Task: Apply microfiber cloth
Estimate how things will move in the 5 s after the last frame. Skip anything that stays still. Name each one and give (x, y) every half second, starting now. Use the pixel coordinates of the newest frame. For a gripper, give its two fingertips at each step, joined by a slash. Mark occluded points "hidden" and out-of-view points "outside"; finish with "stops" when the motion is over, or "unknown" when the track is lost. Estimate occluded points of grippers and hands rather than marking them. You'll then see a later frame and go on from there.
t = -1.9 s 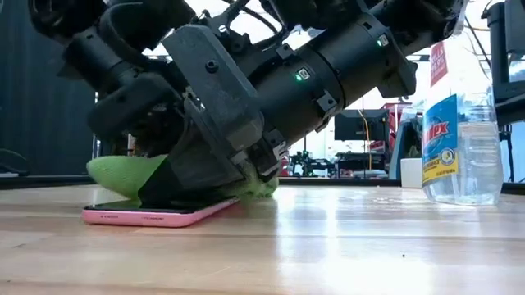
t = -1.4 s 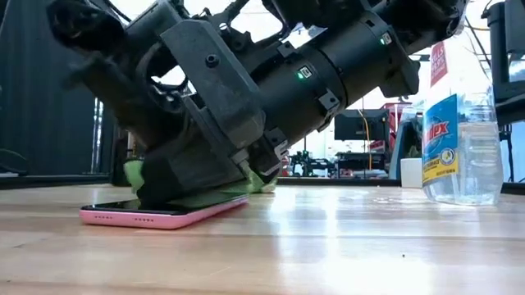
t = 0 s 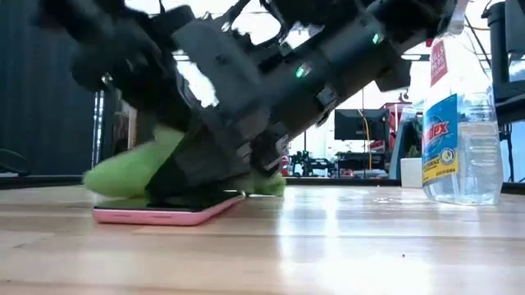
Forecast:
pink smartphone: (170, 208) (171, 207) (170, 208) hidden hidden (162, 209) hidden hidden hidden hidden (144, 208)
green microfiber cloth: (180, 170) (110, 135) (107, 153) (115, 164) (121, 170) (114, 189) (136, 188) (135, 191) (127, 195) (119, 199) (85, 183)
left gripper: (197, 156)/(204, 152) (116, 68)/(123, 61) (124, 98)/(136, 90) (128, 129)/(141, 121) (125, 151)/(138, 143) (125, 169)/(138, 162) (172, 173)/(183, 166) (171, 175)/(183, 169) (165, 174)/(178, 167) (160, 172)/(173, 166) (98, 156)/(110, 149)
right gripper: (148, 202)/(153, 197) (198, 136)/(200, 129) (189, 180)/(193, 175) (179, 195)/(184, 190) (171, 197)/(177, 193) (168, 198)/(174, 194) (169, 198)/(175, 194) (170, 198)/(175, 194) (169, 198)/(175, 194) (169, 198)/(175, 194) (180, 173)/(184, 167)

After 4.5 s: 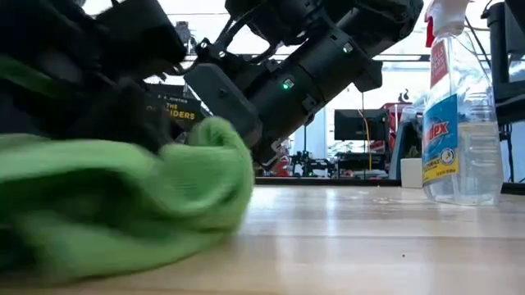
pink smartphone: hidden (144, 208) (144, 207) (144, 207) (144, 207) (144, 207) (157, 201) (178, 157) (225, 133) (266, 158) (264, 184)
green microfiber cloth: (119, 199) (85, 183) (82, 164) (82, 172) (97, 177) (97, 179) (109, 182) stops
left gripper: (160, 172)/(173, 166) (98, 156)/(110, 149) (91, 133)/(99, 125) (86, 161)/(94, 154) (153, 106)/(162, 101) (122, 194)/(141, 182) (155, 200)/(168, 187) (150, 194)/(165, 184) (157, 169)/(169, 160) (167, 131)/(173, 126) (168, 133)/(175, 128)
right gripper: (169, 198)/(175, 194) (180, 173)/(184, 167) (200, 129)/(200, 121) (232, 135)/(226, 127) (234, 141)/(225, 124) (227, 212)/(218, 182) (219, 208)/(209, 174) (222, 183)/(222, 161) (257, 159)/(256, 149) (287, 159)/(287, 154) (281, 180)/(285, 183)

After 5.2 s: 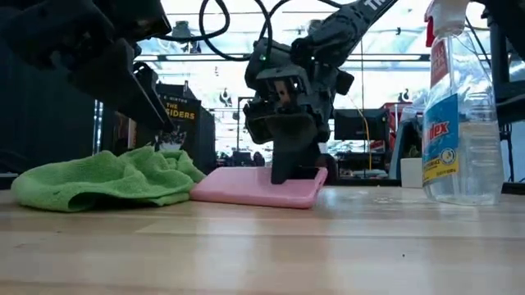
pink smartphone: (260, 187) (258, 195) (267, 197) (267, 197) (267, 197) (267, 197) (267, 197) (268, 197) (270, 197) stops
left gripper: (168, 133)/(175, 128) (168, 133)/(175, 128) (131, 146)/(144, 141) (129, 155)/(141, 149) (190, 110)/(199, 105) (216, 143)/(232, 138) (218, 202)/(233, 178) (234, 188)/(246, 173) (250, 175)/(260, 168) (251, 191)/(258, 182) (240, 196)/(249, 193)
right gripper: (276, 183)/(284, 188) (274, 182)/(294, 190) (290, 170)/(300, 184) (294, 145)/(301, 143) (313, 25)/(320, 20) (316, 23)/(322, 18) (304, 153)/(296, 146) (299, 171)/(291, 162) (295, 188)/(285, 179) (306, 218)/(310, 206) (345, 215)/(340, 206)

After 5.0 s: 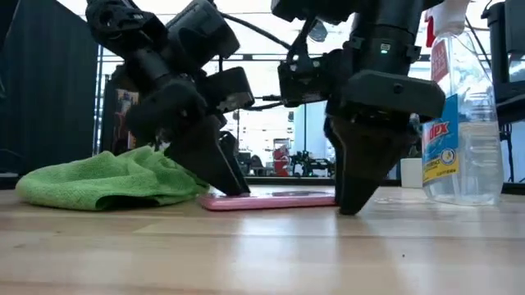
pink smartphone: (274, 199) (265, 201) (270, 203) (272, 203) (272, 203) (272, 203) (268, 196) (269, 180) (277, 145) (276, 90) (273, 72)
left gripper: (240, 196)/(249, 193) (220, 181)/(233, 175) (233, 184)/(244, 177) (234, 190)/(251, 173) (235, 188)/(258, 168) (244, 192)/(269, 172) (257, 201)/(286, 173) (272, 198)/(294, 172) (273, 165)/(283, 159) (267, 117)/(276, 114) (265, 98)/(273, 95)
right gripper: (345, 215)/(340, 206) (333, 212)/(328, 205) (333, 207)/(328, 201) (336, 206)/(330, 200) (336, 204)/(330, 197) (329, 206)/(323, 193) (316, 208)/(310, 192) (311, 193)/(307, 180) (319, 170)/(316, 157) outside outside

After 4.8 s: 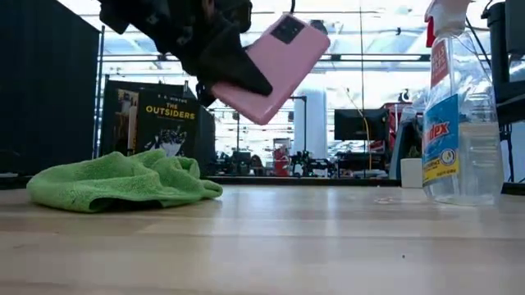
pink smartphone: (272, 69) (274, 78) (277, 81) (279, 81) (286, 69) (315, 63) (349, 59) (383, 55) (392, 52) (402, 49) (406, 48)
clear Windex spray bottle: (460, 111) (458, 111) (455, 111) (454, 111) (454, 111) (453, 111) (451, 111) (450, 111) (452, 110) stops
left gripper: (263, 96)/(272, 93) (268, 102)/(276, 99) (270, 105)/(279, 101) (275, 104)/(283, 101) (284, 90)/(292, 88) (315, 84)/(322, 83) (351, 81)/(358, 79) (386, 78)/(394, 76) (398, 74)/(405, 72) (409, 71)/(416, 69) (413, 70)/(421, 67)
right gripper: outside (464, 20)/(468, 29) (452, 4)/(466, 33) (450, 0)/(466, 34) (453, 3)/(465, 32) (451, 4)/(459, 29) (447, 4)/(453, 25) (443, 4)/(446, 22) (445, 5)/(447, 22) stops

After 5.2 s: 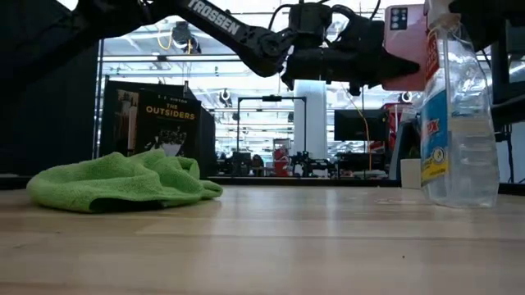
pink smartphone: (406, 48) (406, 34) (394, 31) (383, 28) (371, 25) (341, 56) (331, 125) (319, 149) (310, 159) (310, 177) (310, 189)
left gripper: (413, 70)/(421, 67) (415, 57)/(422, 55) (400, 54)/(407, 52) (384, 51)/(392, 49) (369, 48)/(377, 46) (331, 77)/(339, 75) (317, 143)/(325, 143) (301, 168)/(308, 170) (285, 174)/(292, 177) (283, 188)/(289, 192) (282, 192)/(289, 189)
right gripper: (449, 7)/(448, 23) (450, 8)/(449, 23) (452, 5)/(452, 19) (455, 3)/(455, 16) (458, 0)/(458, 12) outside outside outside outside outside outside

